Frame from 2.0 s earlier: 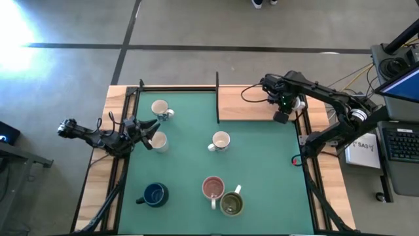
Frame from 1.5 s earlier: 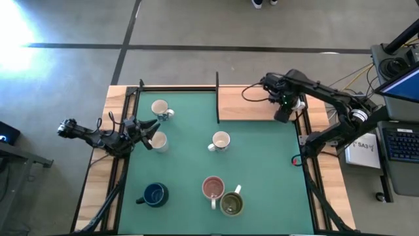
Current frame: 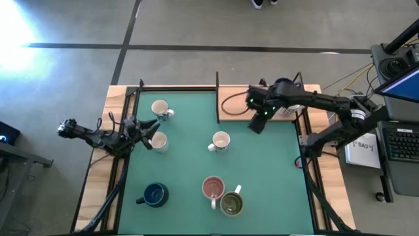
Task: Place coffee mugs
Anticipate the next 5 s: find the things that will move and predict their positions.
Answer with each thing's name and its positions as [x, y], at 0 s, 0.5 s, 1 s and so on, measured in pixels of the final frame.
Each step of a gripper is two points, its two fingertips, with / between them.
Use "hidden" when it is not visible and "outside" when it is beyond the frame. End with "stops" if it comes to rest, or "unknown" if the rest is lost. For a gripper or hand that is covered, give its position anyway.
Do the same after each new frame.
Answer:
white mug with blue pattern: [220, 142] [220, 142] [220, 142] [221, 142] [224, 140] hidden hidden hidden [264, 99] stops
robot's right gripper: [256, 122]/[258, 119] [229, 147]/[228, 144] [225, 152]/[225, 146] [227, 151]/[226, 146] [227, 148]/[227, 148] [241, 144]/[241, 144] [248, 125]/[249, 125] [255, 108]/[256, 107] [258, 101]/[259, 101] stops

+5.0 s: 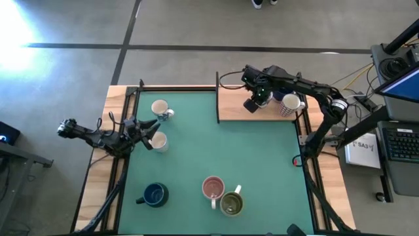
white mug with blue pattern: [263, 99] [263, 99] [263, 99] [264, 98] [264, 97] [265, 96] [265, 94] [264, 91] [263, 88] stops
robot's right gripper: [257, 101]/[258, 101] [257, 102]/[258, 101] [258, 102]/[259, 101] [262, 105]/[264, 101] [265, 104]/[266, 102] [265, 104]/[266, 103] [264, 98]/[264, 98] [262, 95]/[262, 95] [261, 94]/[261, 93] [261, 95]/[262, 93] [261, 92]/[262, 90]

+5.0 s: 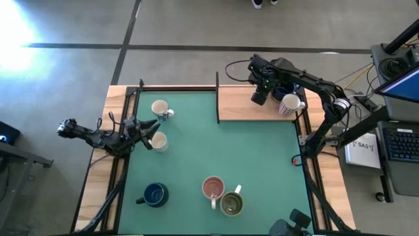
white mug with green interior: [232, 203] [232, 203] [232, 203] [232, 203] [232, 203] [232, 203] [232, 203] [232, 203] [237, 198] [253, 172] [243, 154]
robot's right gripper: [261, 92]/[262, 90] [261, 92]/[262, 90] [261, 89]/[263, 87] [258, 93]/[260, 92] [244, 129]/[245, 127] [239, 171]/[239, 167] [232, 189]/[231, 184] [231, 194]/[231, 190] [237, 191]/[237, 191] [258, 160]/[258, 160] [254, 143]/[254, 142]

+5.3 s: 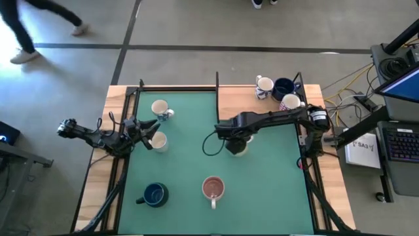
robot's right gripper: [243, 137]/[243, 137] [240, 138]/[241, 136] [239, 139]/[240, 138] [236, 141]/[237, 138] [231, 140]/[231, 134] [231, 140]/[230, 137] [246, 138]/[246, 138] [243, 134]/[245, 132] [241, 131]/[242, 127] [233, 132]/[233, 128] [234, 132]/[234, 131]

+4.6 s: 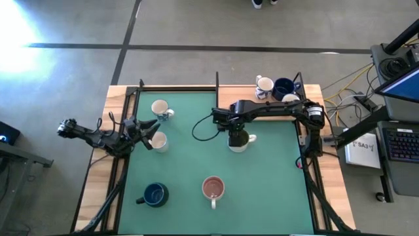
white mug with green interior: [239, 140] [242, 141] [245, 142] [251, 133] [257, 124] [263, 115] [264, 113] [265, 111] stops
robot's right gripper: [233, 133]/[233, 129] [234, 132]/[234, 132] [247, 132]/[247, 132] [258, 121]/[258, 121] [265, 110]/[265, 110] [269, 104]/[269, 104] [271, 101]/[271, 101] [272, 101]/[272, 99] [263, 107]/[265, 105] [261, 113]/[264, 109] [265, 117]/[267, 114]

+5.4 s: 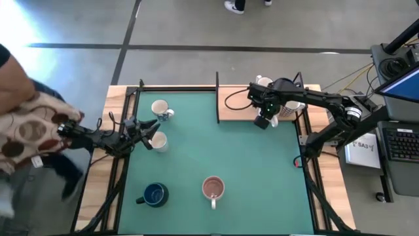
robot's left gripper: [158, 121]/[160, 124] [158, 121]/[160, 124] [158, 121]/[160, 124] [158, 121]/[160, 124] [158, 121]/[160, 124] [158, 121]/[160, 124] [158, 121]/[160, 124] [158, 121]/[160, 124] [157, 120]/[160, 124] [155, 118]/[158, 121] [164, 129]/[166, 132]
robot's right gripper: [266, 116]/[266, 115] [267, 115]/[267, 114] [268, 112]/[268, 112] [268, 113]/[268, 112] [268, 113]/[268, 111] [266, 108]/[267, 106] [252, 129]/[253, 126] [245, 160]/[245, 157] [248, 170]/[248, 167] [248, 160]/[248, 157] [248, 157]/[248, 155]

